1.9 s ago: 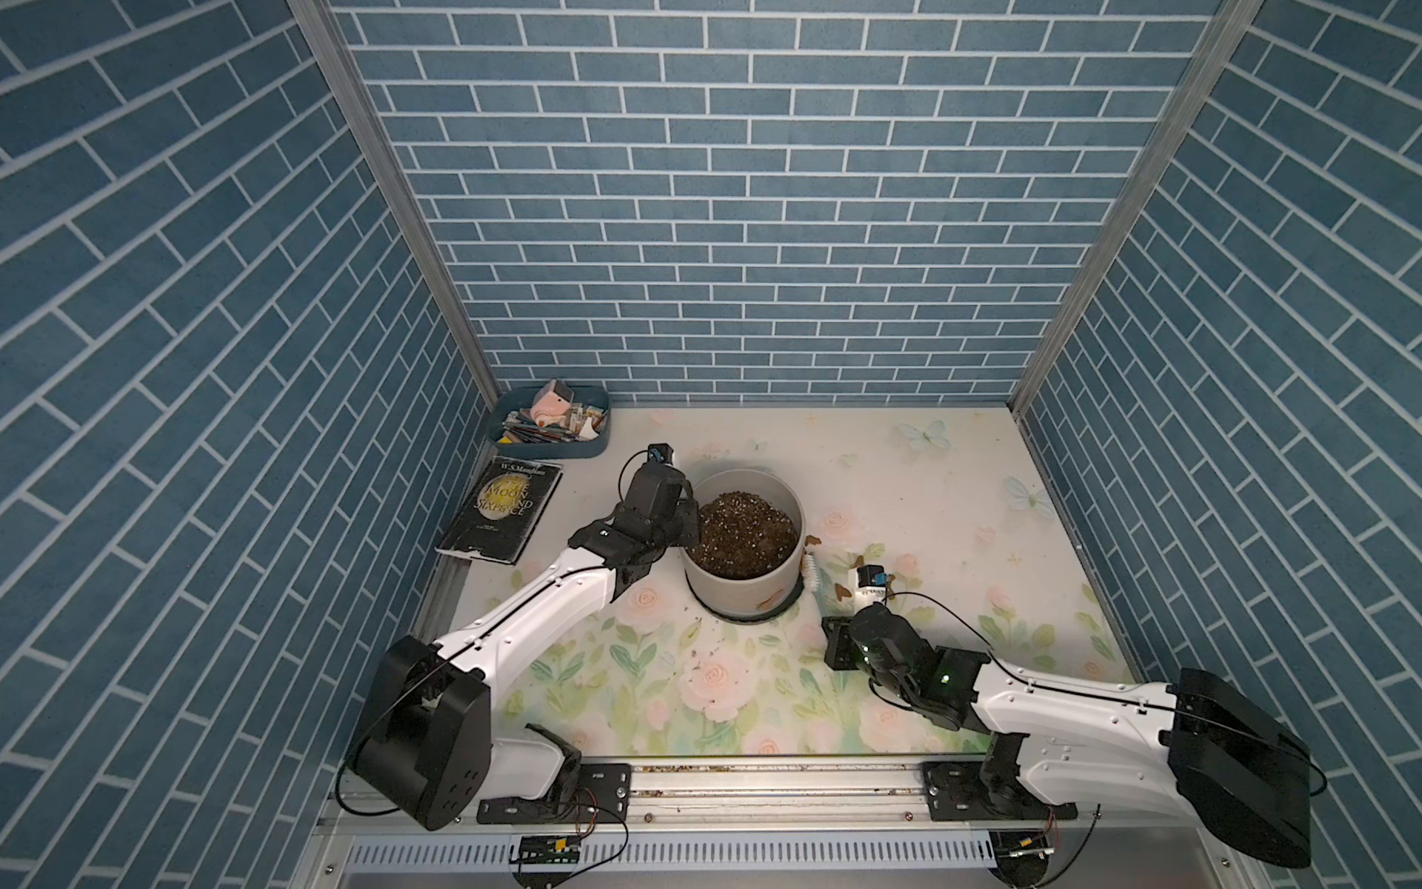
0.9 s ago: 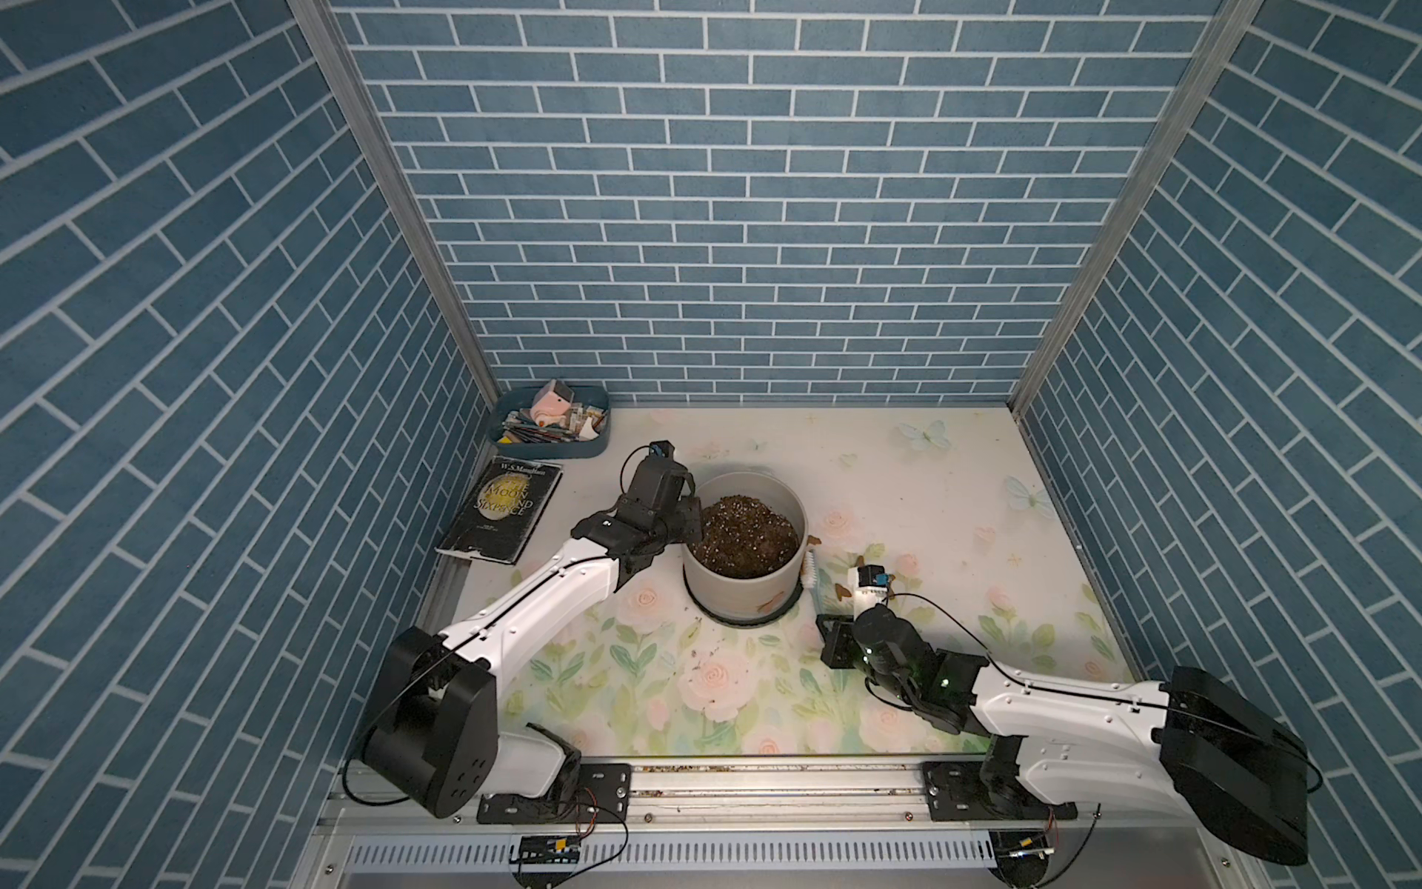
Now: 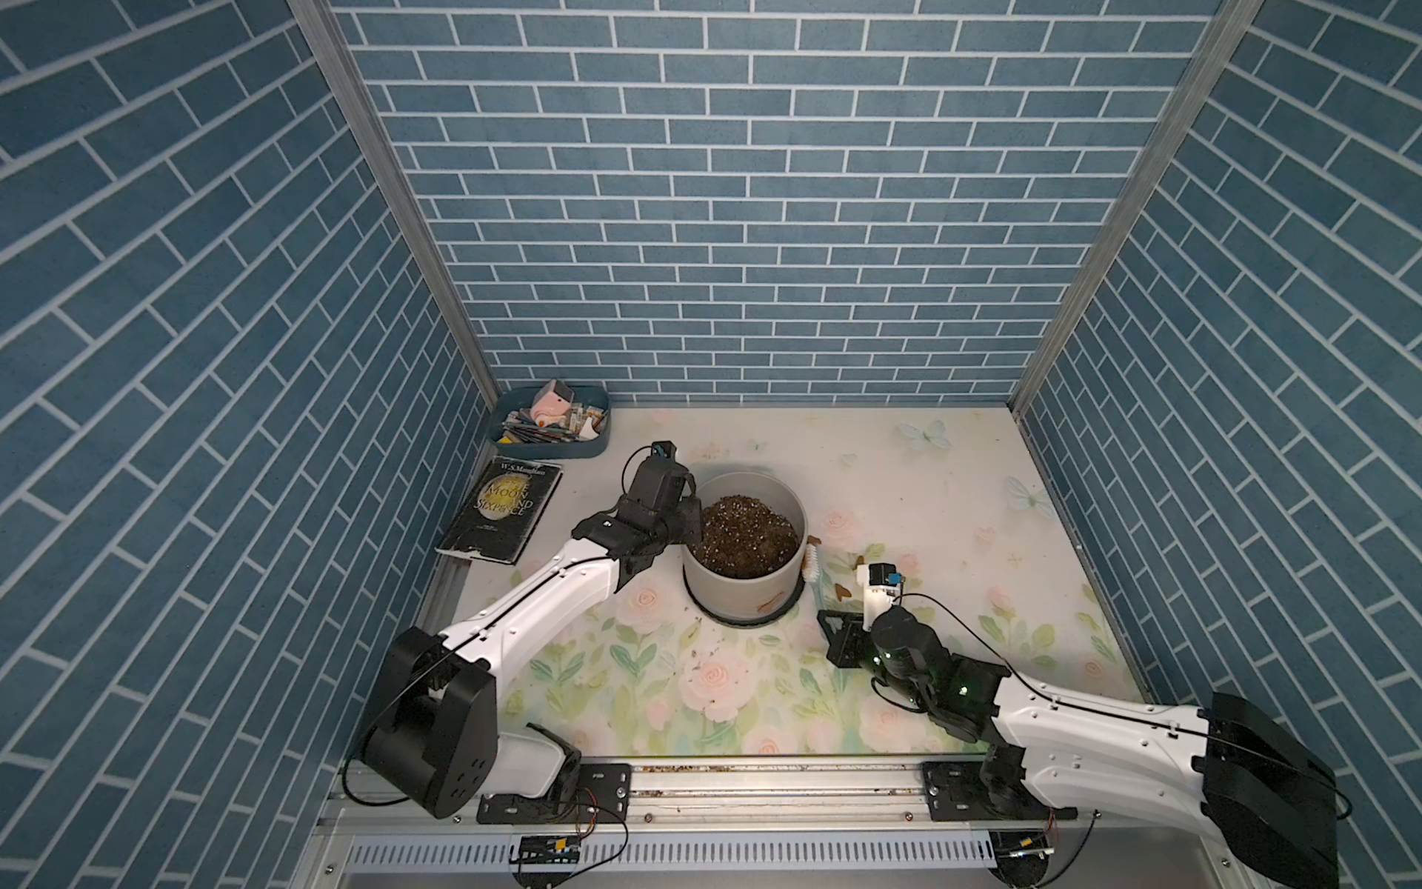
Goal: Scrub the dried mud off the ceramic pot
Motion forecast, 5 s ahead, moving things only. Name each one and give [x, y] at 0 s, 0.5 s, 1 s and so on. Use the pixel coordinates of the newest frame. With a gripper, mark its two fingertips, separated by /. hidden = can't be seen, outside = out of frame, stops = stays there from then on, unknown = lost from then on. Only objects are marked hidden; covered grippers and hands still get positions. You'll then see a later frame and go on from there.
light blue scrub brush: [818, 585] [837, 585] [860, 592] [851, 590] [833, 586] stops
robot's right gripper: [819, 615]/[820, 615] [832, 612]/[834, 612] [868, 623]/[870, 623] [875, 613]/[876, 613] [841, 620]/[843, 620] stops

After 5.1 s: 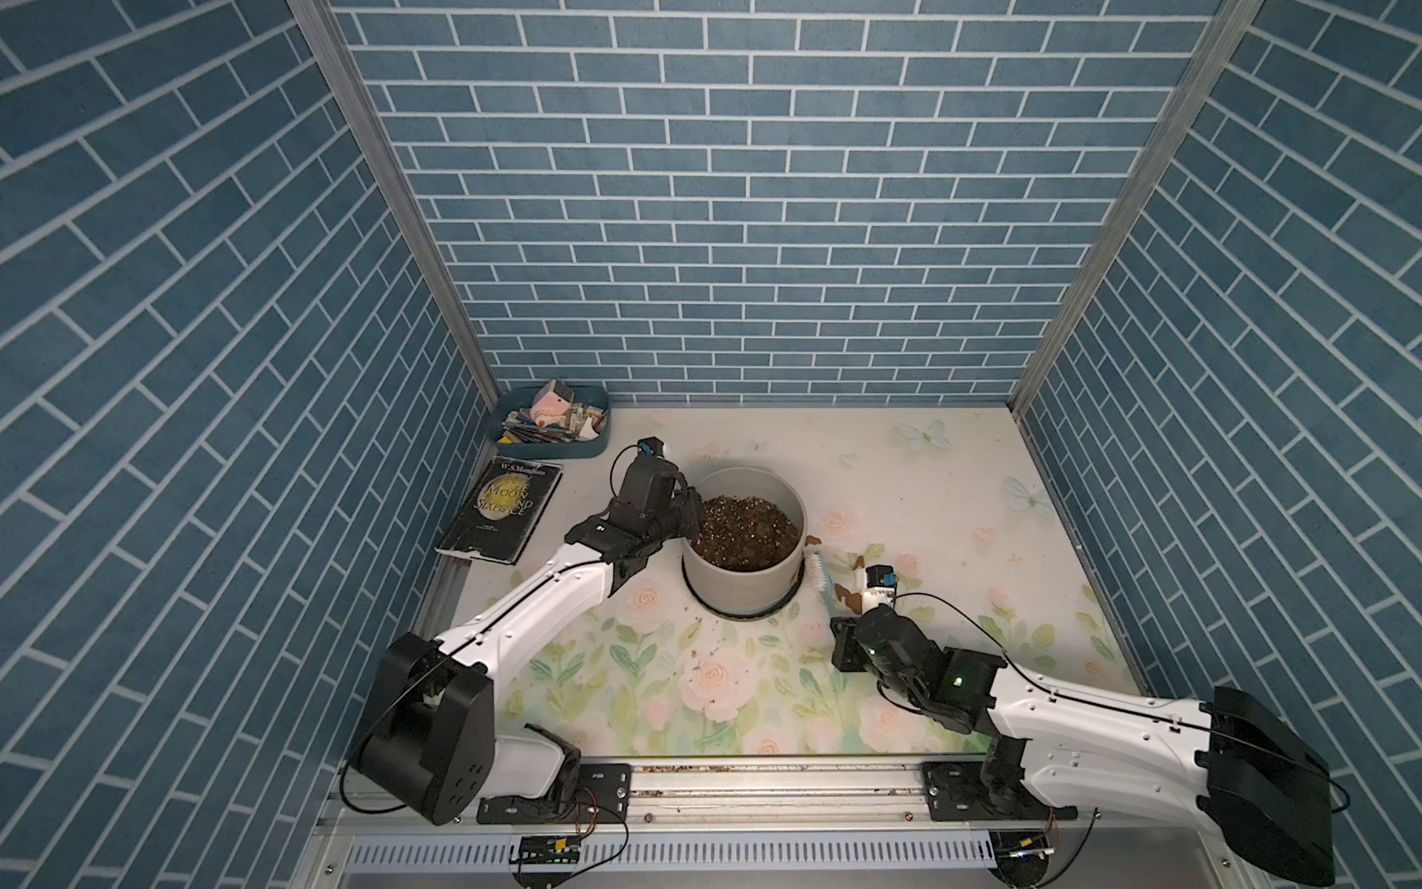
light blue scrub brush: [827, 591] [831, 591] [829, 587] [826, 585] [824, 586] [823, 585] [815, 590] [807, 594] stops
robot's left gripper: [674, 504]/[700, 499] [673, 500]/[700, 496] [674, 509]/[691, 506] [678, 509]/[687, 508] [678, 510]/[686, 508] [675, 513]/[697, 508] [679, 509]/[693, 506] [677, 509]/[686, 508] [669, 519]/[678, 516] stops
robot's right gripper: [832, 623]/[834, 623] [837, 625]/[839, 625] [837, 622]/[839, 622] [836, 620]/[837, 620] [831, 618]/[833, 618] [825, 608]/[826, 608] [822, 618]/[823, 618] [812, 624]/[814, 624] [797, 626]/[798, 626] stops

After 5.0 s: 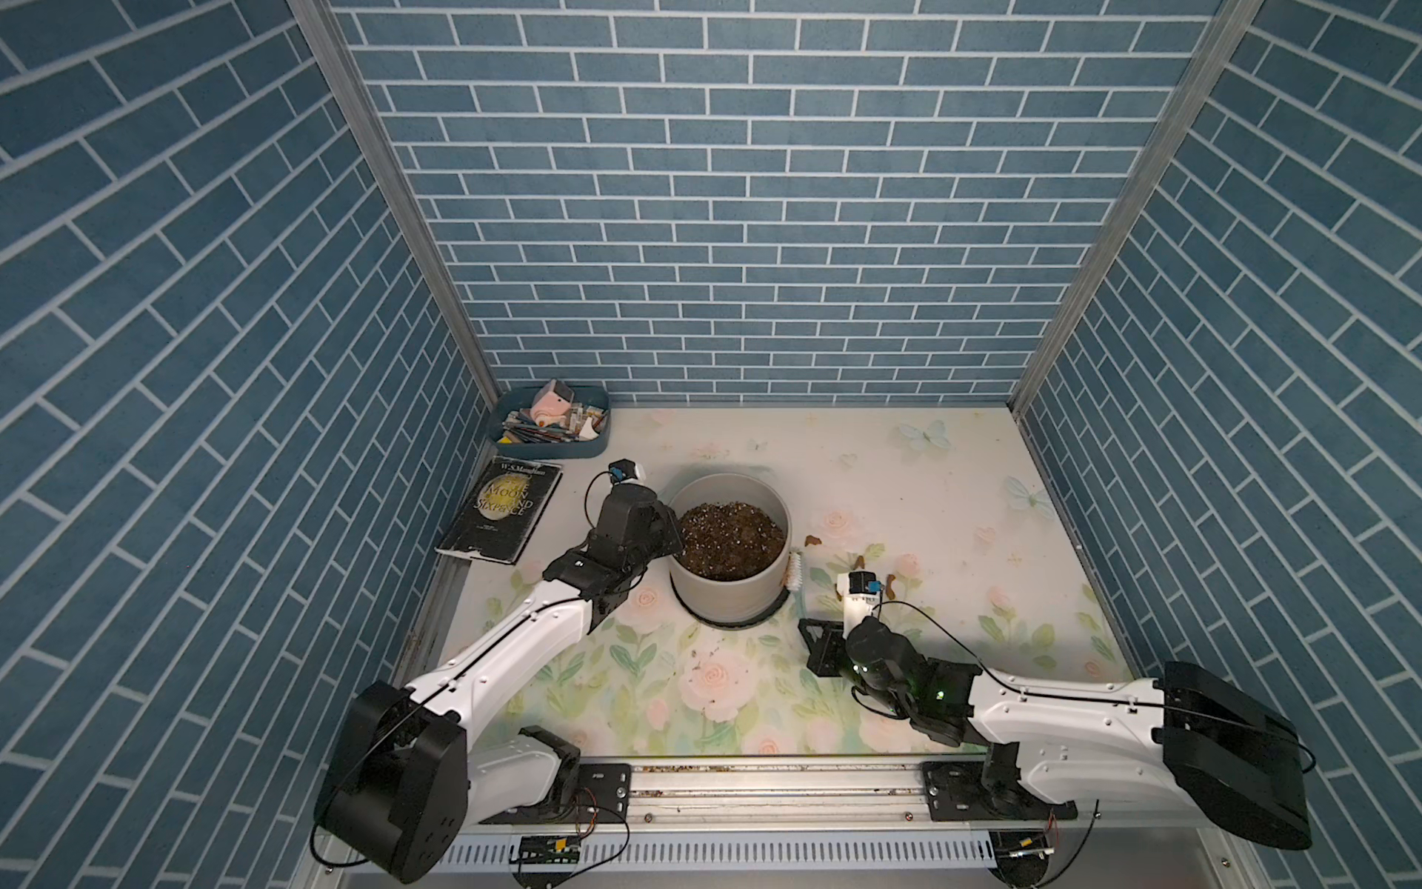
light blue scrub brush: [800, 593] [807, 591] [827, 589] [862, 601] [905, 603] [934, 606] stops
robot's left gripper: [667, 519]/[676, 516] [667, 518]/[677, 516] [669, 518]/[678, 515] [669, 516]/[679, 514] [670, 517]/[679, 517] [673, 527]/[681, 527] [674, 539]/[693, 540] [662, 527]/[690, 528] [577, 470]/[640, 454] [504, 510]/[560, 479] [513, 532]/[570, 508]
robot's right gripper: [800, 624]/[801, 624] [810, 625]/[811, 625] [830, 626]/[831, 626] [861, 638]/[862, 638] [914, 629]/[915, 629] [929, 624]/[930, 625] [919, 629]/[924, 631] [912, 632]/[939, 643] [918, 539]/[976, 556] [970, 539]/[1030, 564] [989, 553]/[1048, 578]

